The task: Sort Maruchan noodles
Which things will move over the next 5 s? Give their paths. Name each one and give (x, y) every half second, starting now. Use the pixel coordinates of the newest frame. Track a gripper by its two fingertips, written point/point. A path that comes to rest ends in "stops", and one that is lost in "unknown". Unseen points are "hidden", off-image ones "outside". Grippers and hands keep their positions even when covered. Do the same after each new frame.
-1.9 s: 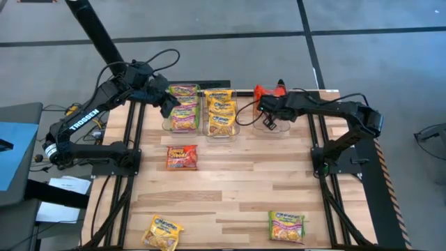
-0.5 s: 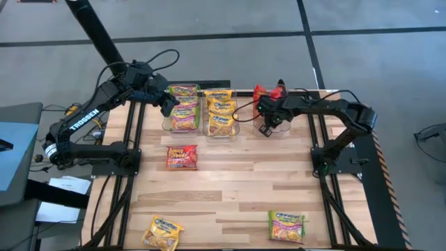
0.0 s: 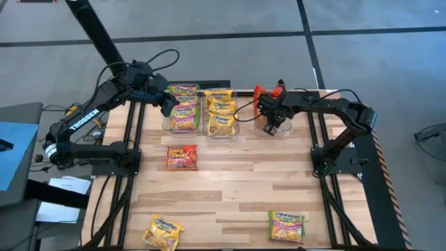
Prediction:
red noodle packet: (268, 107) (268, 109) (268, 114) stops
robot's left gripper: (176, 98)/(180, 102) (175, 99)/(179, 103) (175, 100)/(179, 104) (174, 100)/(178, 104) (174, 96)/(176, 102) (173, 98)/(174, 104) (172, 106)/(173, 112) (171, 114)/(171, 121) (172, 117)/(172, 123) (171, 114)/(172, 121) (171, 113)/(172, 120)
robot's right gripper: (273, 121)/(276, 117) (271, 119)/(275, 113) (273, 123)/(277, 118) (272, 119)/(277, 114) (270, 118)/(275, 112) (268, 139)/(273, 133) (270, 176)/(276, 168) (282, 211)/(288, 199) (289, 241)/(292, 228) (287, 240)/(292, 228) (287, 236)/(289, 232)

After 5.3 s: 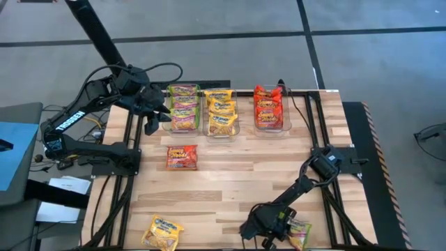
green noodle packet: (293, 232) (275, 204) (249, 173) (228, 139) (216, 120) (210, 116) (202, 114) (197, 114) (195, 113) (192, 112) (189, 111)
robot's left gripper: (171, 113)/(171, 119) (171, 113)/(171, 119) (171, 113)/(172, 119) (171, 111)/(173, 118) (179, 104)/(185, 109) (188, 102)/(195, 103) (193, 105)/(199, 104) (196, 107)/(201, 107) (197, 107)/(199, 107) (198, 105)/(198, 105) (192, 109)/(193, 109)
robot's right gripper: (285, 235)/(286, 234) (274, 210)/(274, 210) (251, 180)/(251, 180) (234, 146)/(234, 145) (226, 120)/(226, 120) (220, 116)/(219, 116) (211, 115)/(211, 114) (208, 111)/(208, 111) (208, 112)/(207, 109) (212, 117)/(210, 112) (232, 107)/(231, 102)

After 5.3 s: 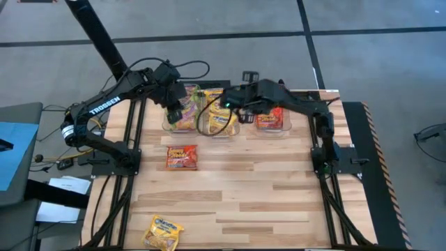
green noodle packet: (187, 110) (184, 111) (184, 115) (184, 118) (184, 119) (184, 121) stops
robot's left gripper: (183, 108)/(183, 108) (181, 106)/(181, 107) (181, 115)/(181, 115) (186, 118)/(186, 118) (187, 122)/(187, 122) (185, 119)/(185, 122) (180, 118)/(180, 123) (178, 112)/(179, 118) (179, 102)/(181, 108) (181, 110)/(183, 116) (171, 122)/(172, 128)

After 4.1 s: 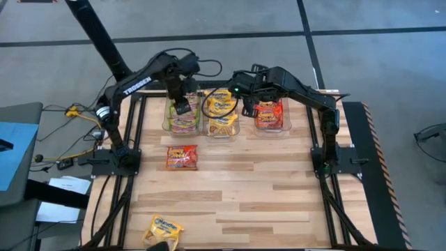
robot's left gripper: (181, 104)/(184, 109) (179, 111)/(181, 117) (171, 128)/(172, 133) (166, 135)/(167, 142) (148, 145)/(150, 151) (158, 150)/(158, 156) (164, 148)/(163, 154) (166, 149)/(165, 157) (181, 150)/(181, 159) (184, 155)/(184, 164) (182, 157)/(182, 166)
robot's right gripper: (248, 94)/(249, 88) (247, 96)/(249, 91) (247, 97)/(248, 92) (243, 110)/(244, 104) (246, 119)/(249, 114) (242, 143)/(245, 137) (238, 170)/(242, 159) stops

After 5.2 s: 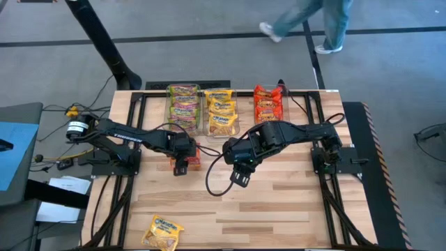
red noodle packet: (185, 156) (188, 159) (191, 164) (190, 162) (190, 160) (188, 150) (187, 145) (187, 144) (189, 142) (191, 143) (193, 146)
robot's left gripper: (183, 156)/(183, 165) (186, 162)/(186, 167) (189, 172)/(189, 173) (191, 171)/(191, 171) (190, 163)/(190, 163) (185, 153)/(185, 153) (185, 150)/(185, 150) (186, 150)/(186, 150) (188, 145)/(188, 145) (193, 147)/(193, 148) (193, 151)/(193, 152)
robot's right gripper: (238, 172)/(242, 162) (237, 171)/(242, 162) (236, 171)/(242, 162) (235, 166)/(241, 157) (230, 154)/(236, 147) (212, 137)/(219, 132) (201, 136)/(210, 134) (193, 135)/(202, 133) (193, 135)/(202, 133) (196, 137)/(199, 136) (197, 139)/(198, 139)

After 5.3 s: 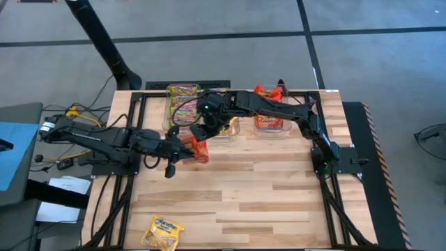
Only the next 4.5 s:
red noodle packet: (194, 149) (195, 149) (197, 150) (207, 152) (221, 142) (239, 118) (256, 94) (268, 105) (267, 116) (266, 120)
robot's left gripper: (195, 154)/(195, 155) (195, 151)/(195, 152) (195, 153)/(195, 157) (196, 146)/(195, 154) (195, 138)/(195, 147) (194, 121)/(195, 129) (192, 109)/(195, 117) (190, 103)/(193, 110) stops
robot's right gripper: (197, 141)/(198, 140) (197, 141)/(198, 140) (197, 142)/(198, 141) (206, 146)/(207, 145) (222, 138)/(222, 137) (242, 111)/(243, 110) (262, 90)/(263, 88) (274, 100)/(275, 98) (273, 112)/(273, 110) (271, 115)/(272, 114)

